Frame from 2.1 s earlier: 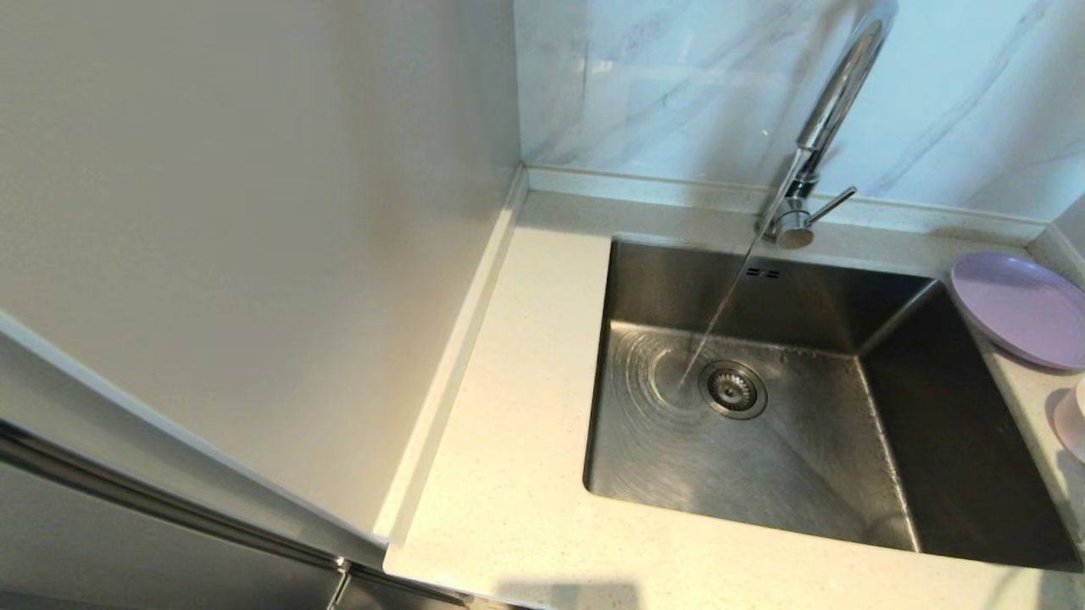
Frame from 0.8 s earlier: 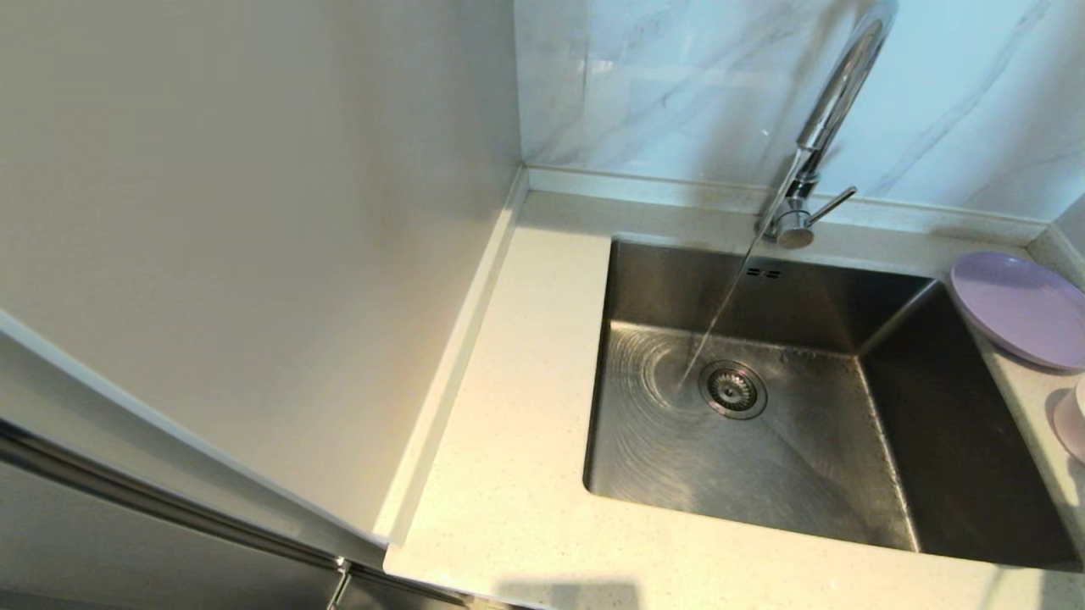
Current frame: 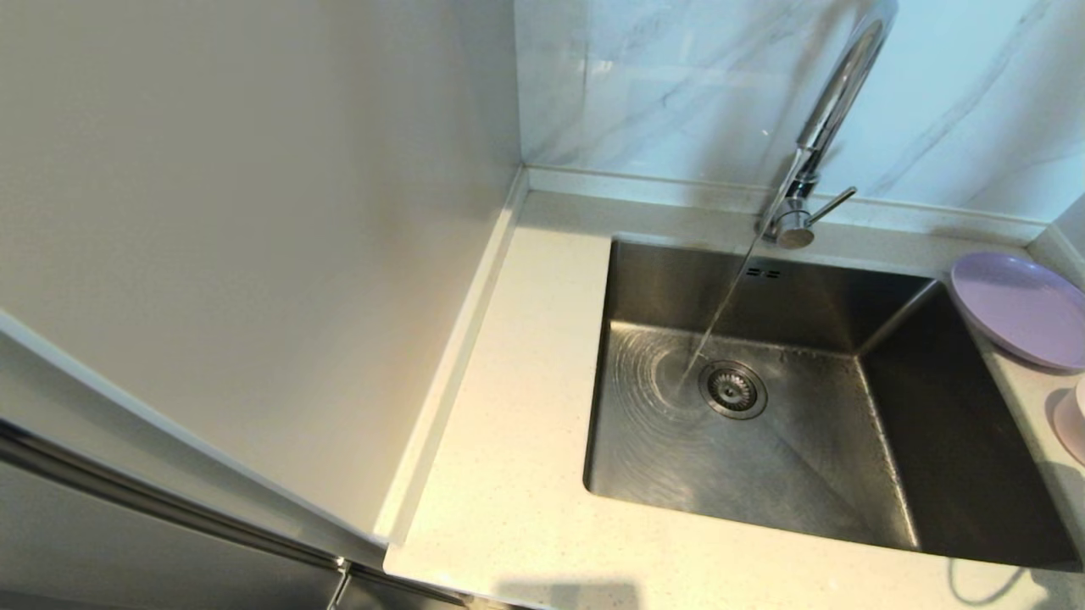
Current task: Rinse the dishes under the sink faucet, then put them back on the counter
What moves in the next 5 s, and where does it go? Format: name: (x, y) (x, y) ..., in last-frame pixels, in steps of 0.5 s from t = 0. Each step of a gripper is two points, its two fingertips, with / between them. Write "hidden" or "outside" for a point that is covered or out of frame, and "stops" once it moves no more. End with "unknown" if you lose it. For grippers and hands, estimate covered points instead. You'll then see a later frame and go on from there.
white bowl: hidden (1058, 476) (985, 422) (889, 400) (788, 325) (735, 281) (752, 279) (781, 272) (839, 280) (850, 261) (843, 254)
robot's right gripper: outside (1031, 483)/(1034, 483) (960, 460)/(962, 458) (882, 441)/(883, 439) (778, 358)/(778, 357) (723, 311)/(724, 310) (734, 300)/(735, 299) (758, 285)/(759, 285) (824, 286)/(825, 286) (855, 231)/(855, 232) (903, 158)/(902, 161)

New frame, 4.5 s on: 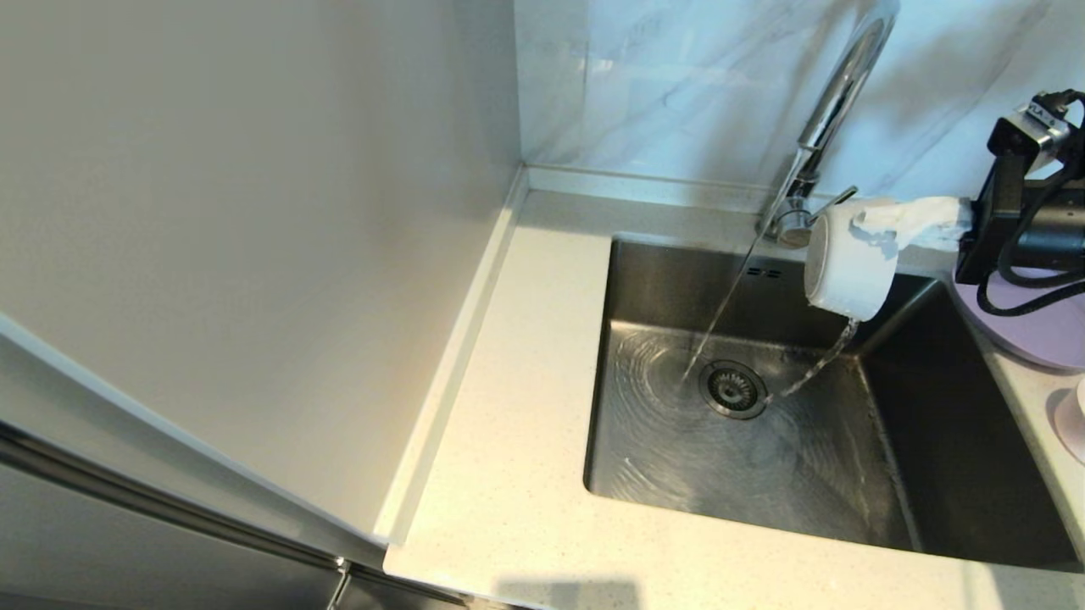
white bowl: (851, 259) (842, 253) (833, 247) (821, 243) (798, 249) (793, 245) (789, 240) (815, 244) (864, 255) (939, 253) (1001, 277)
robot's right gripper: (857, 226)/(857, 228) (907, 154)/(906, 157) (903, 158)/(902, 160) (842, 191)/(842, 193) (819, 199)/(818, 201) (814, 197)/(813, 199) (810, 193)/(809, 195) (807, 191)/(806, 193) (874, 199)/(873, 201) (944, 268)/(943, 270) (1016, 237)/(1016, 239)

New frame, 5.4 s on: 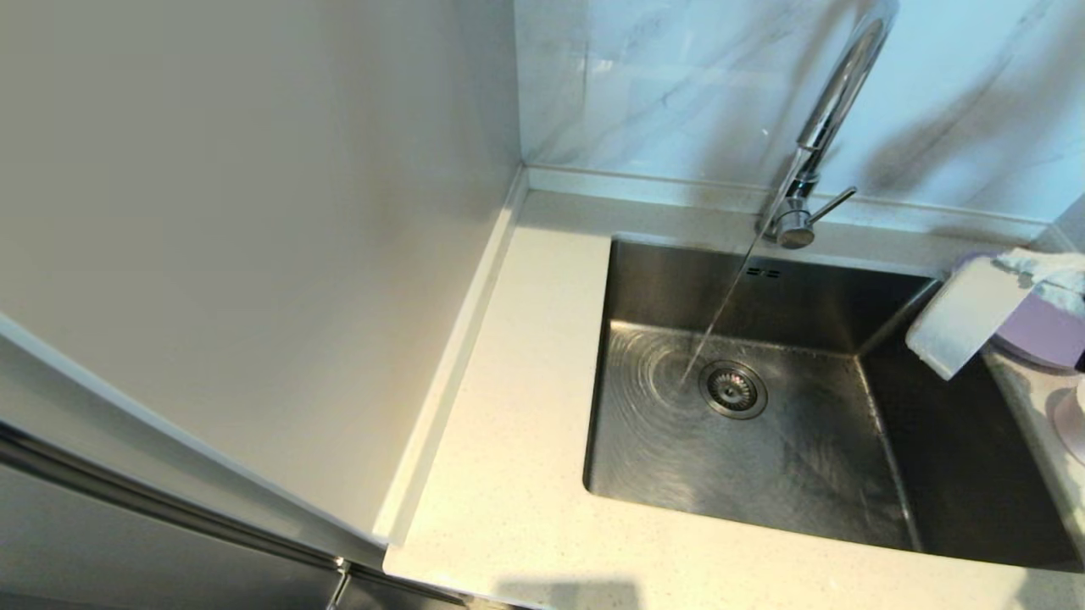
white bowl: (968, 317) hidden hidden hidden hidden hidden (1010, 278) (1049, 416) (1078, 503) hidden hidden
robot's right gripper: (1005, 268)/(1004, 270) outside outside outside outside outside (1053, 210)/(1053, 213) (1029, 385)/(1031, 386) outside outside outside

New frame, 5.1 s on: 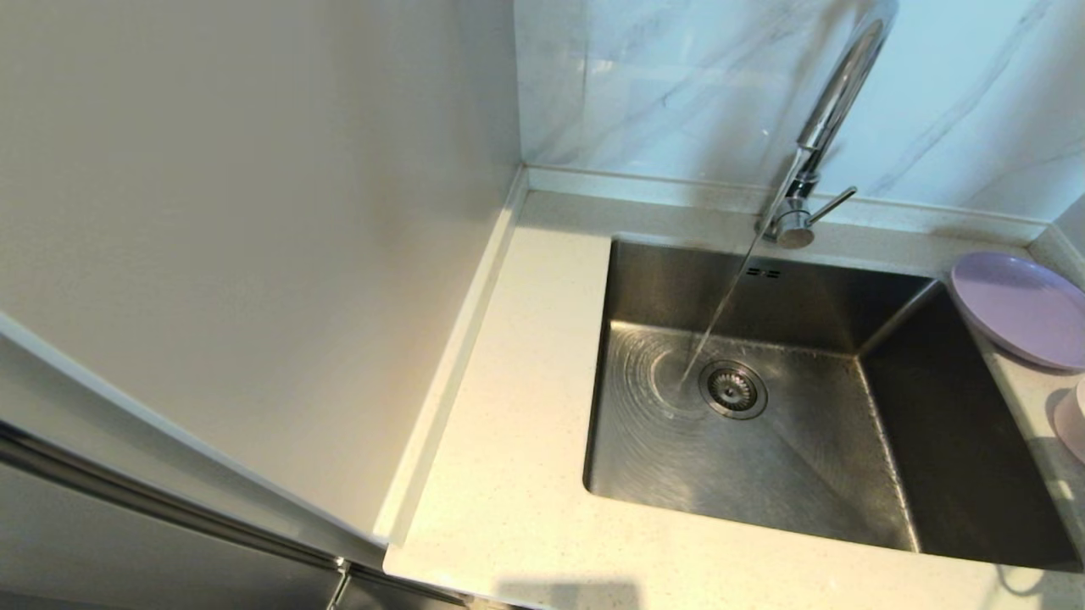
robot's right gripper: outside outside outside (1083, 507)/(1083, 507) outside outside outside outside outside outside outside

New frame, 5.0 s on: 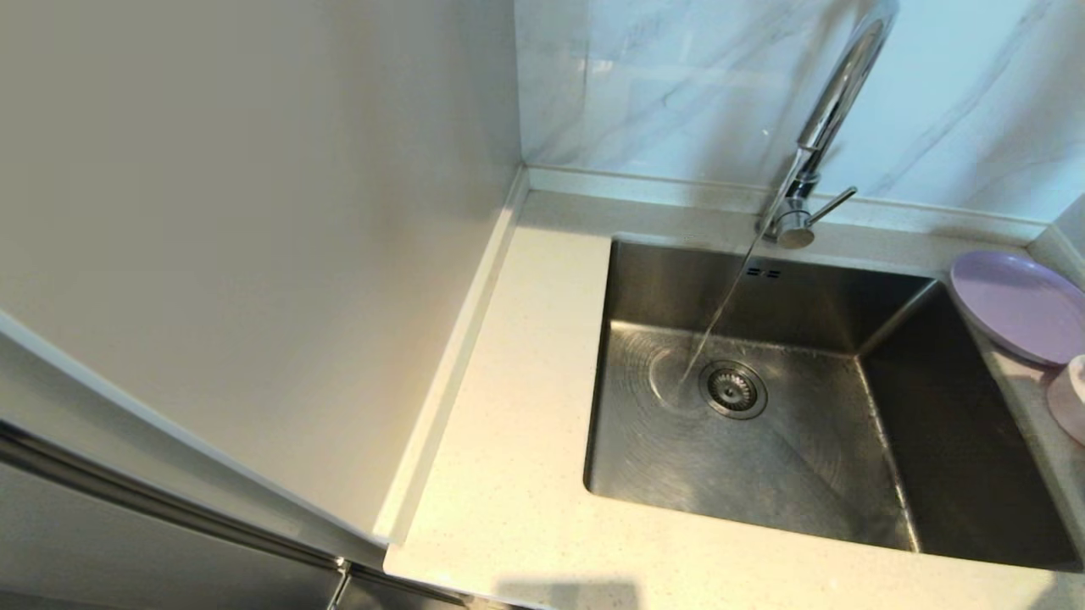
robot's right gripper: outside (1011, 293)/outside (979, 292)/(1060, 328) (972, 291)/(1060, 324) (956, 294)/(1046, 325) (958, 297)/(1040, 324) (976, 292)/(987, 297) (927, 247)/(928, 248) (890, 236)/(890, 237) (872, 234)/(871, 235) (855, 228)/(855, 229)

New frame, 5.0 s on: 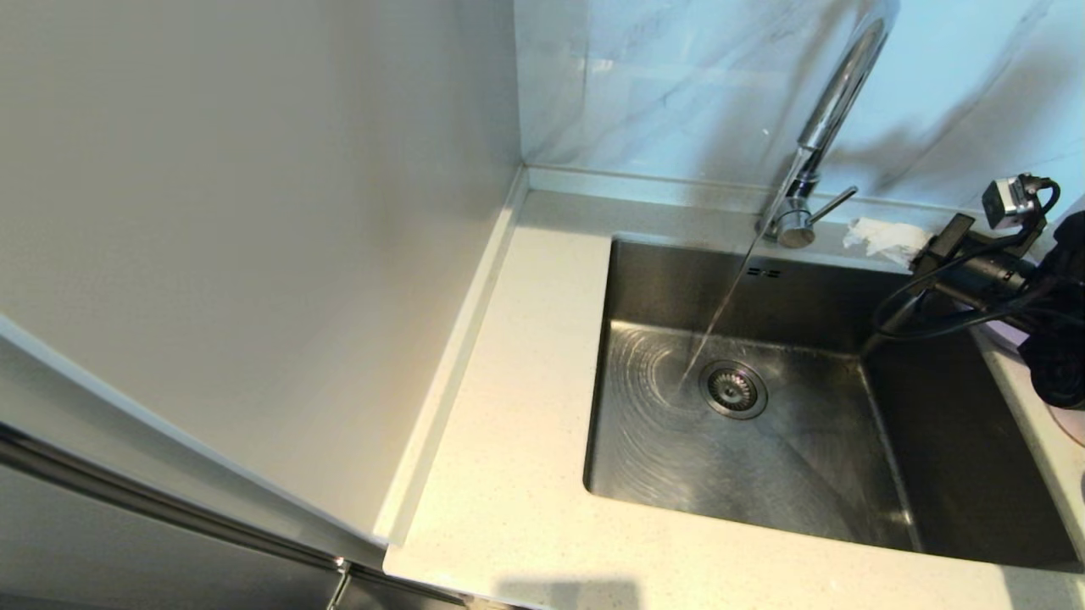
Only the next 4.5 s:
robot's right gripper: (855, 228)/(855, 229) (838, 230)/(838, 230) (848, 211)/(849, 211) (840, 236)/(840, 236) (844, 223)/(845, 223) (852, 207)/(853, 208) (842, 182)/(843, 183) (815, 186)/(816, 186) (855, 177)/(856, 178) (944, 217)/(945, 218)

